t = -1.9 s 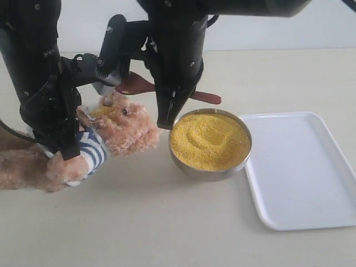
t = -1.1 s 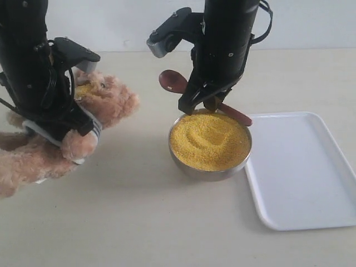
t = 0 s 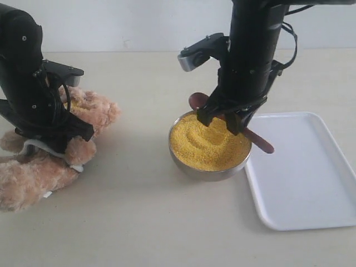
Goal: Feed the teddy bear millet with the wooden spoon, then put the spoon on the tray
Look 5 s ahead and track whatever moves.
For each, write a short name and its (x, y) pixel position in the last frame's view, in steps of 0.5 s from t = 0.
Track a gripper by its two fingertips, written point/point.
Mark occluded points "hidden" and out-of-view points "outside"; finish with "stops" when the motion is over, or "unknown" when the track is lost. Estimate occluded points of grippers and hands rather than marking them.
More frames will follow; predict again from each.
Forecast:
dark wooden spoon: (229, 121) (272, 105) (293, 140) (294, 146) (292, 143) (290, 146) (287, 153) (285, 158) stops
robot's left gripper: (51, 150)/(64, 154) (51, 150)/(64, 154) (51, 151)/(64, 155) (50, 151)/(73, 157) (43, 137)/(86, 147) (43, 105)/(88, 114) (43, 104)/(88, 114) (46, 100)/(90, 110) (46, 100)/(90, 110) (50, 88)/(82, 94) (33, 52)/(36, 52)
robot's right gripper: (234, 133)/(238, 130) (274, 118)/(279, 116) (295, 152)/(301, 150) (296, 157)/(301, 155) (295, 155)/(300, 154) (294, 155)/(299, 153) (290, 174)/(295, 173) (280, 174)/(302, 169) (291, 139)/(296, 138) outside outside

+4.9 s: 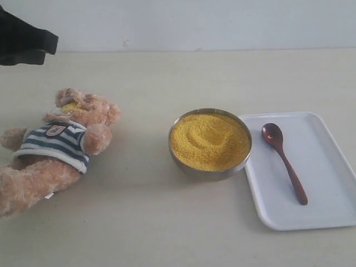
robot's left gripper: (37, 55)/(40, 56) outside outside outside outside outside outside outside stops

